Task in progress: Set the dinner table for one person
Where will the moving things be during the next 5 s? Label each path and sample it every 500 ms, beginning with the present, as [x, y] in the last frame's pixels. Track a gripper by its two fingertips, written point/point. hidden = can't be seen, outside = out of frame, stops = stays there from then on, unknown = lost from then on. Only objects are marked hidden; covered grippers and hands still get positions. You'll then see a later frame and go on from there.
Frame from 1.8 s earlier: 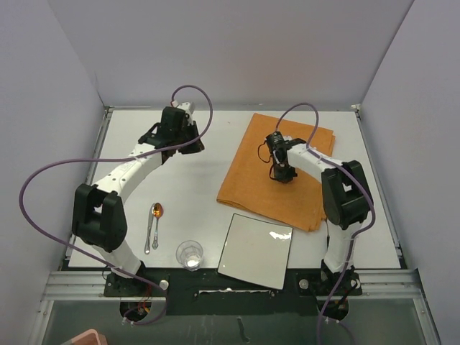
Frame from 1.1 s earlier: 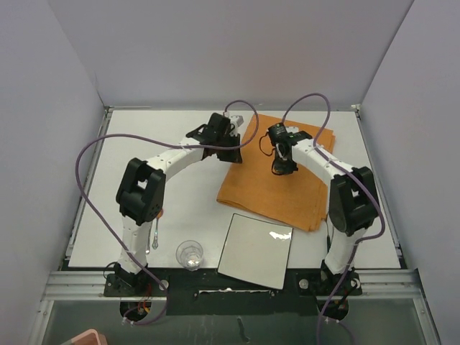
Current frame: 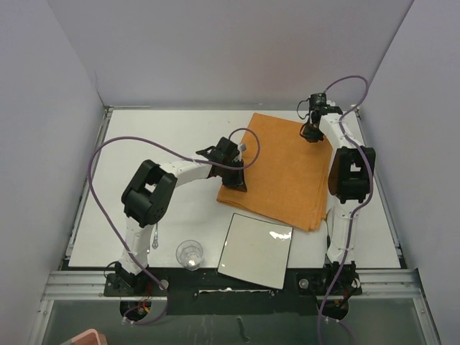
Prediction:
orange cloth placemat: [279, 170] [277, 175] [275, 179] [273, 180] [272, 180] [278, 175] [285, 168] [291, 165] [295, 166] [300, 168] [302, 169]
square white plate: [256, 251] [253, 253] [248, 257] stops
robot's left gripper: [245, 190]/[246, 190] [240, 187]/[242, 187] [237, 181]/[238, 180] [234, 178]/[235, 178] [214, 132]/[217, 132] [198, 144]/[201, 144] [192, 153]/[195, 153] [196, 165]/[198, 165] [209, 175]/[212, 175] [250, 178]/[252, 178] [262, 175]/[263, 175]
robot's right gripper: [308, 141]/[310, 142] [306, 157]/[308, 158] [307, 166]/[309, 167] [299, 166]/[301, 167] [262, 161]/[263, 161] [242, 160]/[243, 160] [252, 145]/[253, 145] [290, 143]/[292, 144] [288, 145]/[290, 146] [293, 137]/[295, 137] [292, 136]/[294, 137]

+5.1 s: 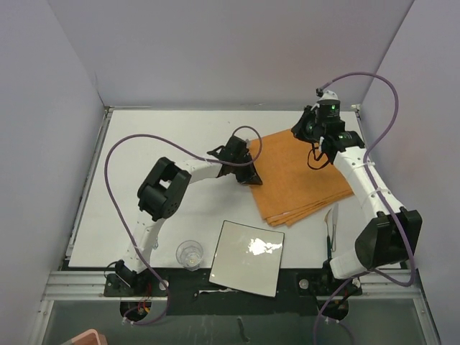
orange cloth placemat: [303, 169] [292, 168] [252, 163] [251, 165] [257, 167] [255, 166] [252, 164] [249, 162] [238, 162] stops
robot's left gripper: [260, 184]/[261, 183] [244, 173]/[246, 173] [205, 159]/[206, 159] [203, 163]/[205, 163] [214, 158]/[216, 158] [194, 156]/[202, 156] [191, 164]/[200, 165] [194, 164]/[203, 164] [196, 172]/[204, 171] [191, 173]/[198, 173] [185, 148]/[198, 150]
robot's right gripper: [293, 130]/[295, 130] [294, 121]/[295, 122] [290, 122]/[292, 123] [282, 157]/[284, 158] [282, 179]/[284, 179] [275, 176]/[276, 176] [269, 167]/[270, 167] [268, 171]/[269, 172] [256, 177]/[258, 177] [264, 160]/[266, 160] [263, 175]/[265, 175]

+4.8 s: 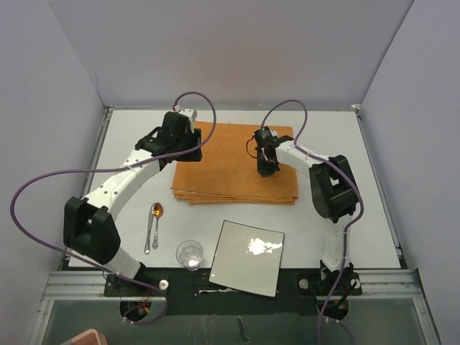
orange cloth placemat: [236, 162] [238, 162] [245, 161] [247, 160] [247, 160] [247, 160] [246, 157] stops
robot's left gripper: [189, 155]/[200, 156] [182, 147]/[197, 149] [184, 152]/[198, 155] [186, 156]/[199, 158] [201, 179]/[203, 179] [204, 184]/[205, 184] [206, 176]/[207, 176] [201, 174]/[205, 173] [196, 167]/[209, 168] [173, 177]/[189, 177] [174, 179]/[189, 180]
robot's right gripper: [263, 175]/[265, 175] [265, 174]/[267, 174] [273, 167]/[275, 167] [275, 155]/[277, 155] [280, 165]/[281, 165] [283, 156]/[285, 156] [284, 154]/[286, 154] [278, 157]/[283, 157] [279, 190]/[293, 192] [288, 229]/[300, 231] [287, 243]/[300, 245]

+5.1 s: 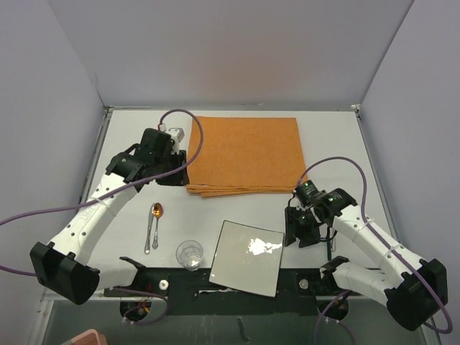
square white plate: [247, 258] [247, 258] [247, 258] [247, 258] [247, 258] [248, 254] [248, 249] [249, 244] [249, 232] [249, 226] [249, 224]
robot's left gripper: [179, 181]/[188, 182] [193, 203]/[196, 204] [208, 226]/[213, 229] [219, 256]/[222, 261] [229, 265]/[229, 267] [233, 295]/[233, 297] [244, 293]/[244, 295] [251, 283]/[251, 284] [256, 264]/[256, 266] [250, 232]/[253, 240] [212, 203]/[220, 205]
robot's right gripper: [286, 244]/[299, 245] [279, 228]/[290, 229] [277, 223]/[289, 224] [287, 176]/[299, 179] [285, 151]/[295, 154] [286, 117]/[295, 120] [285, 122]/[294, 125] [287, 124]/[296, 127] [288, 127]/[298, 130] [297, 135]/[312, 140] [293, 187]/[305, 193]

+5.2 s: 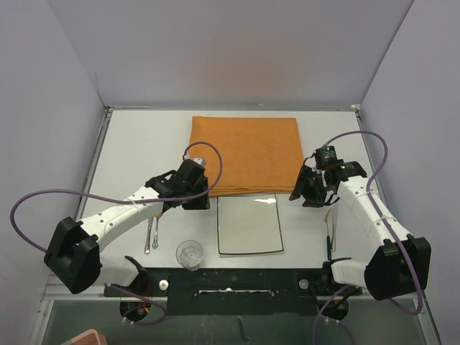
square white plate: [249, 224] [249, 224] [249, 224] [250, 224] [250, 224] [247, 223] [243, 220] [244, 218] [242, 206] [240, 193] [241, 161]
robot's left gripper: [201, 207]/[209, 206] [208, 208]/[215, 207] [208, 212]/[215, 210] [210, 216]/[216, 215] [212, 216]/[218, 214] [210, 215]/[216, 213] [211, 215]/[217, 213] [214, 213]/[216, 213] [210, 205]/[212, 204] [208, 190]/[210, 190] [211, 156]/[213, 155]
robot's right gripper: [291, 199]/[303, 204] [286, 210]/[297, 215] [278, 212]/[290, 217] [272, 213]/[283, 217] [272, 214]/[277, 216] [270, 212]/[274, 214] [266, 206]/[269, 207] [269, 206]/[271, 207] [264, 195]/[267, 196] [261, 178]/[264, 178] [264, 148]/[267, 148]

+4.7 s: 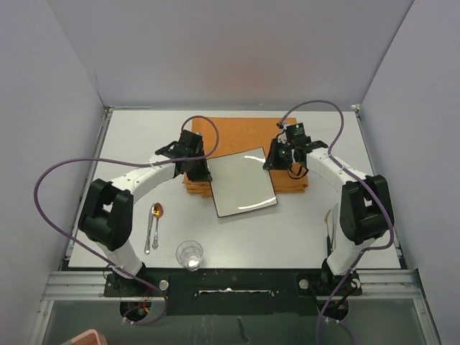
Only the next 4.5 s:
square white plate: [241, 182] [238, 155] [234, 150] [234, 150] [234, 149] [234, 149] [234, 149] [231, 149] [230, 149] [240, 155]
robot's left gripper: [210, 179]/[212, 178] [211, 137]/[213, 136] [229, 141]/[230, 140] [215, 154]/[216, 153] [188, 159]/[196, 156] [200, 161]/[206, 157] [202, 159]/[208, 155] [202, 159]/[207, 155] [204, 157]/[208, 153] [200, 161]/[205, 158]
robot's right gripper: [263, 167]/[266, 167] [265, 140]/[268, 141] [262, 151]/[263, 151] [266, 144]/[271, 145] [266, 143]/[276, 146] [263, 151]/[272, 154] [261, 154]/[269, 157] [261, 152]/[263, 153] [259, 152]/[261, 153] [274, 156]/[276, 157]

